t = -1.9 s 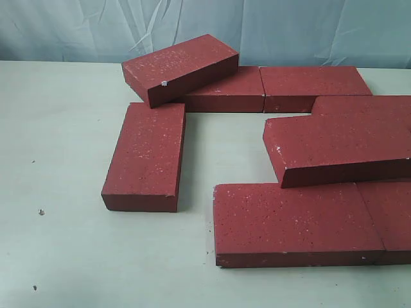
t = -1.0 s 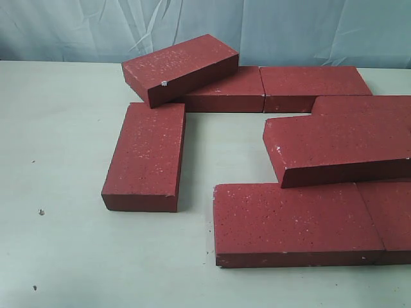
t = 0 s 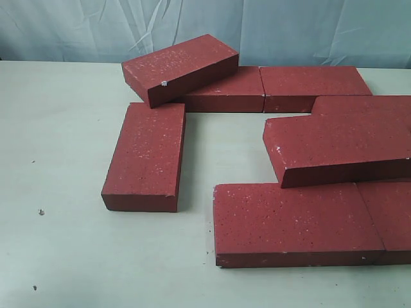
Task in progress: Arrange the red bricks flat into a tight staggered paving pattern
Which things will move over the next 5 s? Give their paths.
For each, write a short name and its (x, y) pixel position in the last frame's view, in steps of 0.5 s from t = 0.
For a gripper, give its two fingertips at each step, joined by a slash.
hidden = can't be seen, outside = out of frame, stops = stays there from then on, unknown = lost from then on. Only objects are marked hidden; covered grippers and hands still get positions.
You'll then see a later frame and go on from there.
red brick: (340, 146) (340, 146) (340, 146) (340, 146) (340, 146) (340, 146) (340, 146) (340, 146) (335, 146) (264, 137) (200, 148)
red brick: (148, 155) (148, 155) (148, 155) (148, 155) (148, 155) (148, 155) (148, 155) (148, 155) (148, 155) (148, 155) (103, 146)
robot's right gripper: outside outside outside outside outside (388, 118)/(388, 118) (407, 119)/(407, 119) outside outside (335, 144)/(335, 144) (263, 146)/(263, 146)

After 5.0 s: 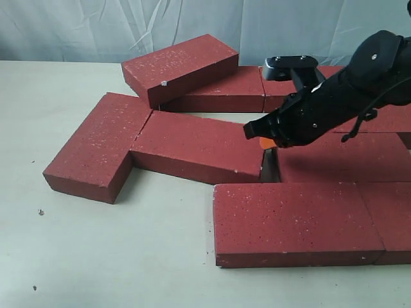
red brick: (200, 148) (200, 148) (200, 148) (200, 145) (200, 143) (200, 142) (203, 137) (206, 133) (207, 132) (207, 131) (206, 127)
robot's right gripper: (263, 146)/(263, 146) (243, 147)/(243, 147) (240, 170)/(240, 170) (243, 164)/(243, 164) (245, 140)/(245, 140) (238, 167)/(238, 167) (243, 166)/(243, 166) (249, 157)/(249, 157) (196, 163)/(196, 163) (193, 162)/(193, 162) (199, 154)/(199, 154)

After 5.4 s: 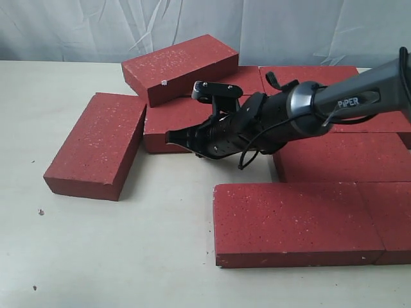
robot's right gripper: (196, 148)/(196, 148) (193, 149)/(193, 149) (174, 142)/(174, 142) (227, 129)/(227, 129) (275, 124)/(275, 124) (281, 115)/(281, 115) (289, 108)/(289, 108) stops

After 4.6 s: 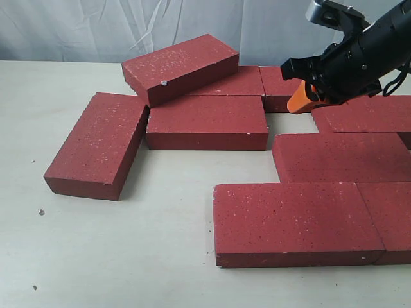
red brick: (207, 122) (207, 122) (207, 122) (207, 122) (207, 122) (207, 122) (207, 122) (208, 122) (223, 122) (238, 122) (252, 122)
robot's left gripper: outside outside outside (43, 124)/(44, 124) (114, 103)/(114, 103) (138, 108)/(138, 108) (143, 106)/(143, 106) (145, 122)/(145, 122) (160, 125)/(160, 125) (176, 128)/(177, 128) (203, 128)/(203, 128)

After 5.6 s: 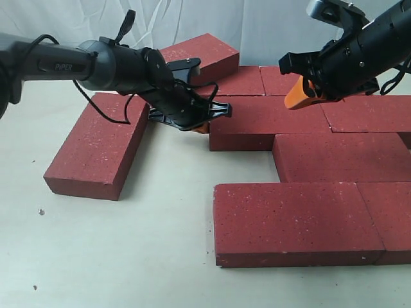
red brick: (100, 145) (100, 145) (100, 145) (100, 145) (100, 145) (100, 146) (88, 157) (78, 165) (78, 166) (77, 164) (75, 162)
robot's left gripper: (210, 128)/(210, 128) (183, 126)/(183, 126) (143, 110)/(144, 110) (111, 118)/(111, 118) (109, 111)/(109, 111) (98, 122)/(118, 124) (93, 137)/(108, 146) (81, 147)/(88, 160) (73, 111)/(90, 121) (99, 122)/(115, 124) (104, 135)/(117, 140)
robot's right gripper: (288, 104)/(288, 104) (288, 104)/(288, 104) (289, 107)/(289, 107) (290, 110)/(290, 110) stops

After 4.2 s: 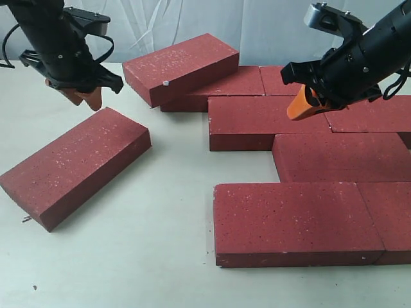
red brick: (78, 166) (76, 163) (77, 163) (89, 169) (90, 171) (89, 172) (89, 173) (95, 173) (99, 172) stops
robot's left gripper: (82, 102)/(100, 107) (101, 132)/(116, 134) (108, 138)/(119, 145) (127, 150)/(134, 156) (121, 130)/(128, 138) (130, 116)/(143, 120) (139, 126)/(150, 132) (140, 143)/(149, 150) (153, 151)/(160, 159) (141, 109)/(149, 119) (65, 91)/(77, 97)
robot's right gripper: (290, 115)/(290, 115) (290, 115)/(290, 115) (291, 110)/(291, 110) (291, 108)/(291, 108) (291, 107)/(291, 107) (291, 105)/(291, 105) (291, 104)/(291, 104) (291, 108)/(291, 108) stops

